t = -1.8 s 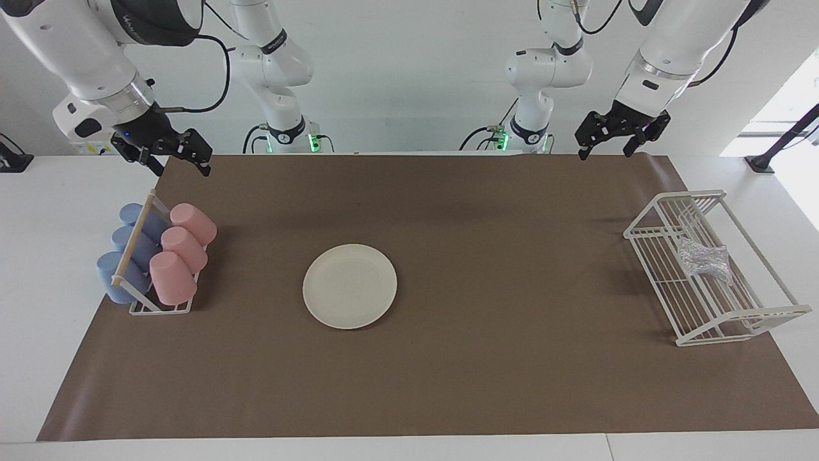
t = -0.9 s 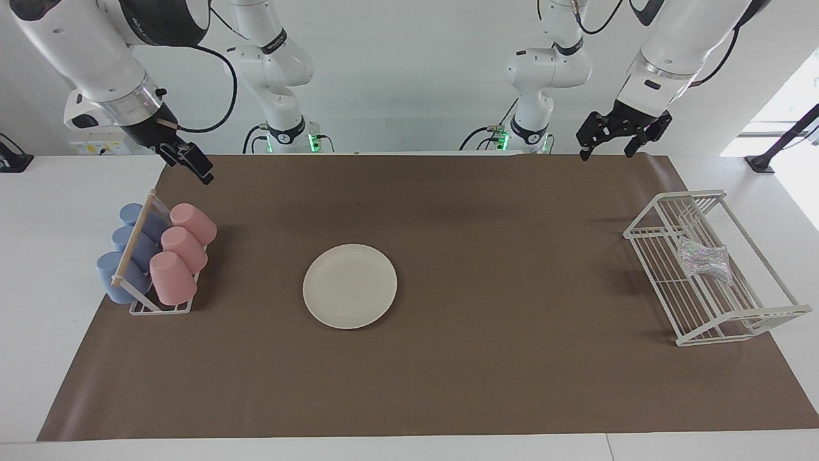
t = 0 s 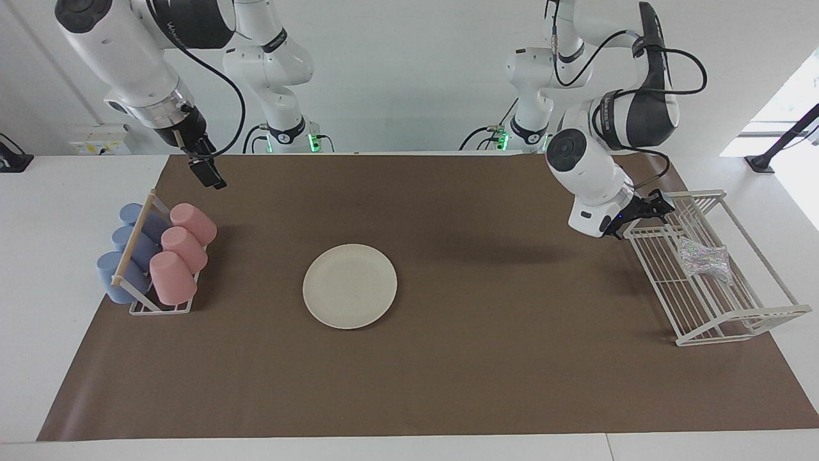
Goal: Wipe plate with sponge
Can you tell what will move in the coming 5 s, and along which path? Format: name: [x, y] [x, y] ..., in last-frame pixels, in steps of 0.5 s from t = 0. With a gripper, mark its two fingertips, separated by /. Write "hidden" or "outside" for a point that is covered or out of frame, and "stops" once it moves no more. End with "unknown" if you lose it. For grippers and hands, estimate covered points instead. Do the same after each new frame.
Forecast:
silver mesh sponge: [704, 260] [704, 260] [705, 261] [709, 263] [689, 258] [604, 220] [520, 185] [457, 172] [423, 165] [417, 163] [417, 160]
robot's left gripper: [623, 236]/[666, 220] [655, 261]/[696, 246] [675, 266]/[713, 252] [695, 263]/[697, 262] [692, 261]/[695, 260] [605, 220]/[607, 219] [535, 177]/[536, 177] [469, 161]/[469, 161] [438, 158]/[438, 159] stops
robot's right gripper: [211, 153]/[222, 186] [246, 143]/[255, 176] [250, 148]/[257, 180] [249, 143]/[256, 176] [257, 142]/[263, 174] [263, 141]/[267, 174] [300, 136]/[302, 169] [341, 129]/[345, 160] [370, 131]/[374, 161] [399, 135]/[404, 161] [405, 146]/[408, 171]

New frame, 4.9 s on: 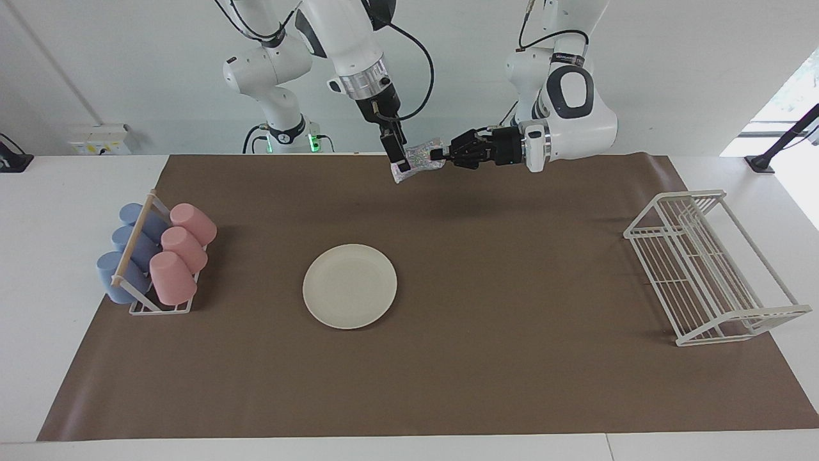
silver mesh sponge: [417, 160] [418, 159] [418, 158] [418, 158] [405, 169] [385, 227] [370, 257] [351, 266] [357, 269] [365, 268] [370, 268]
robot's left gripper: [433, 156]/[433, 156] [433, 154]/[433, 155] [432, 152]/[433, 153] [433, 148]/[434, 154] [451, 151]/[462, 169] [494, 176]/[517, 190] [540, 191]/[571, 198] [548, 192]/[579, 199] stops
robot's right gripper: [403, 146]/[406, 171] [408, 151]/[411, 170] [412, 159]/[413, 163] [413, 160]/[413, 162] [406, 165]/[406, 168] [376, 234]/[377, 236] [359, 263]/[360, 266] [342, 269]/[343, 272] [341, 273]/[342, 276] [352, 276]/[353, 278] [335, 281]/[336, 284]

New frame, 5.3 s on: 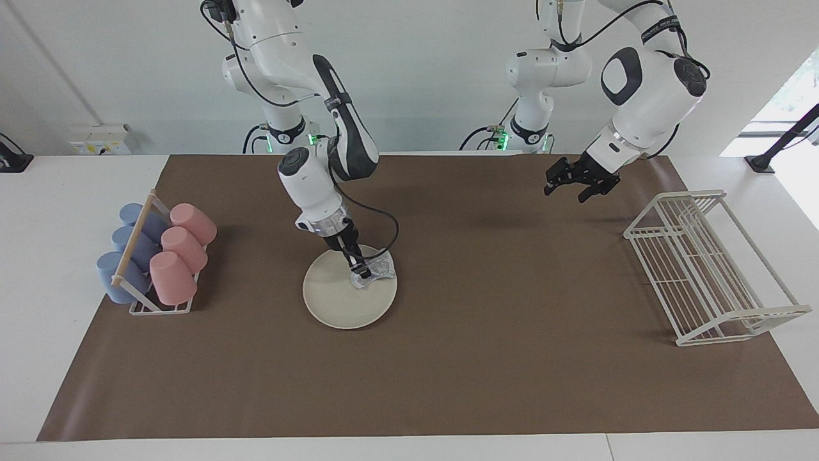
silver mesh sponge: [374, 268] [348, 256] [317, 216] [312, 152] [369, 140] [384, 142] [384, 142] [384, 142] [393, 149] [433, 180] [495, 207]
robot's left gripper: [548, 193]/[580, 200] [547, 193]/[578, 199] [519, 184]/[540, 193] [484, 160]/[493, 175] [443, 135]/[450, 154] [410, 127]/[420, 147] [399, 133]/[406, 146] [400, 140]/[401, 141] [403, 141]/[403, 142] [444, 172]/[445, 173] [507, 203]/[508, 203]
robot's right gripper: [365, 274]/[365, 276] [358, 265]/[359, 268] [309, 227]/[310, 229] [304, 156]/[305, 159] [362, 142]/[362, 145] [377, 145]/[378, 148] [377, 145]/[377, 148] [377, 145]/[377, 148] [340, 134]/[353, 155] [238, 148]/[270, 165] [204, 158]/[245, 165]

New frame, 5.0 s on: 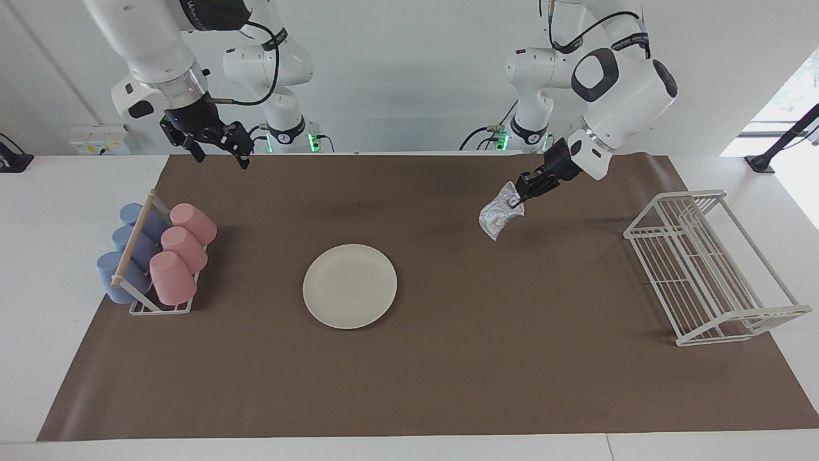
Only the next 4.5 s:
silver mesh sponge: [502, 210] [583, 218] [692, 216] [727, 236] [710, 257] [706, 260] stops
robot's left gripper: [512, 205]/[513, 205] [587, 207]/[588, 207] [683, 203]/[685, 202] [720, 234]/[722, 233] [700, 255]/[702, 254] [694, 261]/[700, 257] [675, 271]/[711, 247] [660, 265]/[701, 242] [642, 222]/[682, 202] [601, 173]/[640, 164]
robot's right gripper: [203, 159]/[245, 166] [178, 174]/[222, 178] [177, 172]/[222, 175] [163, 173]/[209, 174] stops

